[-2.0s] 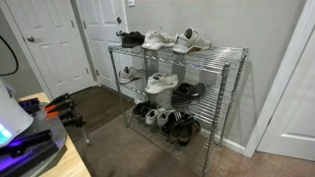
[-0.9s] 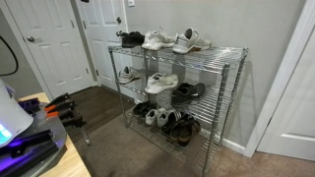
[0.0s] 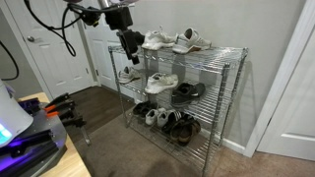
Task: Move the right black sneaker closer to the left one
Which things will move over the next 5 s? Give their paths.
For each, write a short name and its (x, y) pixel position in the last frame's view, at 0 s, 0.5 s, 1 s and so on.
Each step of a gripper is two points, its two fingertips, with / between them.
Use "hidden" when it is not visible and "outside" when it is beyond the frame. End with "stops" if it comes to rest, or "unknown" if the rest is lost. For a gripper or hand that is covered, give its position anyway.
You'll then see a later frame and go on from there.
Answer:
gripper: (136, 64)/(131, 60) (147, 77)/(144, 72) (149, 83)/(147, 76) (148, 84)/(147, 77) (138, 99)/(143, 89) (151, 97)/(159, 86) (161, 109)/(170, 98) (167, 102)/(176, 91) (170, 96)/(178, 84) (159, 103)/(167, 91) (162, 97)/(169, 85)

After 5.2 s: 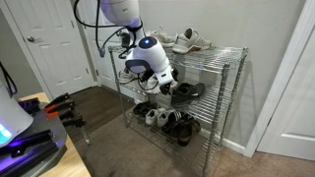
black sneaker with white swoosh: (188, 94) (188, 94) (188, 94) (188, 93) (186, 94) (178, 102) (171, 111) (163, 106) (155, 100) (159, 78) (162, 51)
gripper: (169, 94)/(176, 82) (175, 102)/(182, 90) (172, 106)/(179, 95) (174, 106)/(178, 100) (173, 106)/(174, 104) (165, 114)/(166, 113) (154, 119)/(156, 117) (136, 122)/(138, 121) (128, 106)/(131, 106) (136, 84)/(138, 83) (142, 54)/(144, 53)

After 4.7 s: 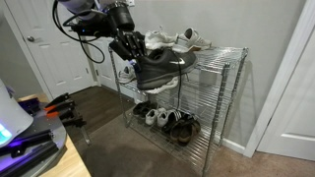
black sneaker with white swoosh: (162, 68) (161, 42) (147, 35) (132, 28) (128, 32) (127, 34) (127, 37) (118, 27) (115, 19) (126, 21) (136, 24)
gripper: (139, 73)/(142, 72) (141, 48)/(143, 47) (128, 36)/(129, 35) (117, 37)/(118, 36) (113, 45)/(114, 43) (113, 47)/(113, 45) (112, 48)/(113, 47) (109, 33)/(110, 32) (107, 22)/(107, 21) (118, 26)/(118, 25) (125, 31)/(126, 30)

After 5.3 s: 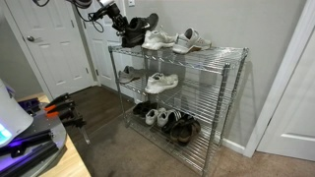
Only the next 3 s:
black sneaker with white swoosh: (139, 29) (140, 34) (140, 38) stops
gripper: (127, 36)/(128, 35) (129, 43)/(130, 42) (129, 43)/(129, 42) (130, 41)/(133, 37) (127, 35)/(131, 29) (122, 29)/(125, 23) (117, 27)/(121, 21)

